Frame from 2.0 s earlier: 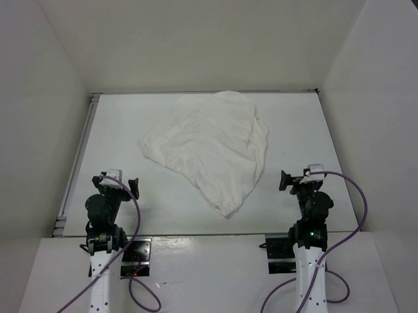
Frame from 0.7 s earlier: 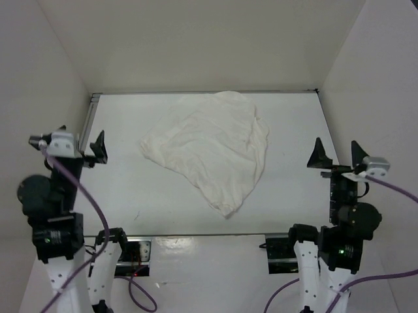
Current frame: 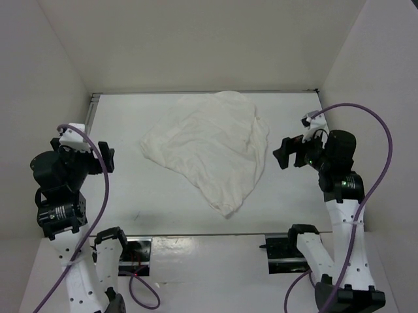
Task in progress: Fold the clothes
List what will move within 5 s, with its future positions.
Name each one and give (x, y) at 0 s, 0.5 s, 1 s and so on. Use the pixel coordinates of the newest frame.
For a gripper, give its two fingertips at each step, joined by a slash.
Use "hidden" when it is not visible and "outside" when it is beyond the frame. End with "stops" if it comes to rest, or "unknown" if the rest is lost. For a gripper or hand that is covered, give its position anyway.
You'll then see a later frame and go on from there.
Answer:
white cloth garment: (212, 147) (212, 147) (212, 147) (212, 147) (212, 147) (212, 147) (212, 147) (209, 145) (205, 144) (202, 143) (200, 143)
robot's left gripper: (86, 146)/(113, 148) (101, 154)/(123, 155) (94, 148)/(119, 150) (99, 152)/(121, 152) (107, 148)/(127, 148) (132, 153)/(148, 153) (147, 151)/(149, 152) (141, 124)/(141, 124) (136, 126)/(136, 126) (136, 139)/(136, 139) (137, 142)/(137, 142)
robot's right gripper: (274, 151)/(296, 143) (264, 158)/(283, 149) (270, 156)/(291, 149) (266, 157)/(287, 147) (268, 155)/(290, 146) (269, 155)/(291, 146) (269, 155)/(291, 146) (249, 170)/(265, 154) (227, 203)/(232, 181) (218, 209)/(219, 187) (206, 209)/(206, 188)

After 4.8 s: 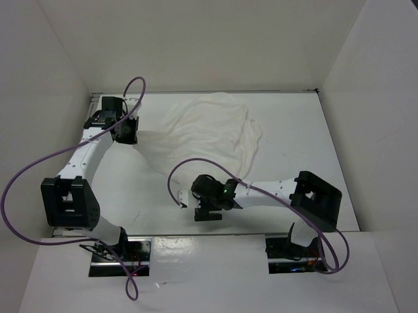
white cloth garment: (201, 143) (198, 142) (194, 139) (193, 136) (190, 145) (187, 156) (192, 163) (196, 170) (200, 174) stops
robot's left gripper: (137, 141)/(137, 141) (136, 141)/(136, 141) (110, 131)/(110, 131) (93, 118)/(93, 118) (70, 110)/(70, 110) (62, 106)/(62, 106) (100, 106)/(100, 106) (133, 124)/(133, 124) (140, 122)/(140, 122) (115, 96)/(136, 97) (121, 150)/(141, 155)
robot's right gripper: (211, 213)/(210, 191) (201, 196)/(201, 196) (233, 134)/(233, 134) (270, 113)/(270, 113) (292, 93)/(292, 93) (302, 98)/(302, 98) (263, 112)/(263, 112) (263, 124)/(263, 124) (256, 123)/(256, 123) (260, 110)/(276, 103) (243, 159)/(256, 143)

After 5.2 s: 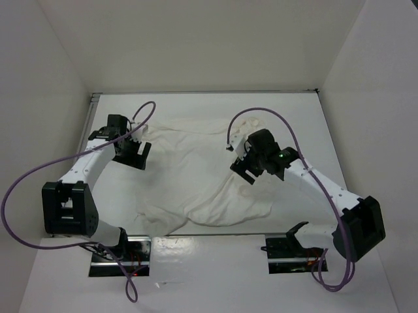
white cloth garment: (201, 173) (201, 173) (201, 173) (203, 168) (203, 155) (204, 145) stops
robot's left gripper: (126, 162)/(144, 168) (137, 172)/(153, 179) (141, 176)/(155, 181) (147, 165)/(150, 166) (151, 138)/(154, 139) (139, 127)/(154, 130) (135, 159)/(141, 159) (143, 169)/(148, 168) stops
robot's right gripper: (243, 176)/(253, 159) (238, 194)/(245, 178) (243, 195)/(250, 179) (242, 183)/(250, 170) (242, 167)/(252, 155) (246, 155)/(258, 143) (254, 147)/(270, 133) (254, 155)/(269, 141) stops

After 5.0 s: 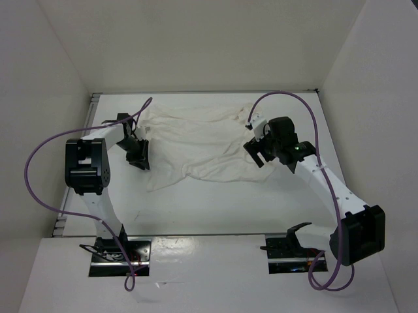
robot's left gripper: (146, 169)/(149, 168) (148, 168)/(149, 168) (147, 164)/(147, 164) (142, 162)/(142, 162) (141, 162)/(141, 162) (140, 163)/(140, 163) (140, 163)/(140, 163) (139, 162)/(139, 162) (137, 162)/(137, 162) (132, 161)/(132, 161) (134, 171)/(136, 172)
robot's right gripper: (253, 157)/(268, 144) (253, 159)/(268, 145) (252, 164)/(265, 151) (248, 160)/(259, 149) (244, 159)/(254, 149) (240, 161)/(249, 150) (241, 152)/(245, 148) (242, 153)/(245, 149) (247, 148)/(247, 148) (278, 125)/(278, 125) (307, 136)/(307, 136)

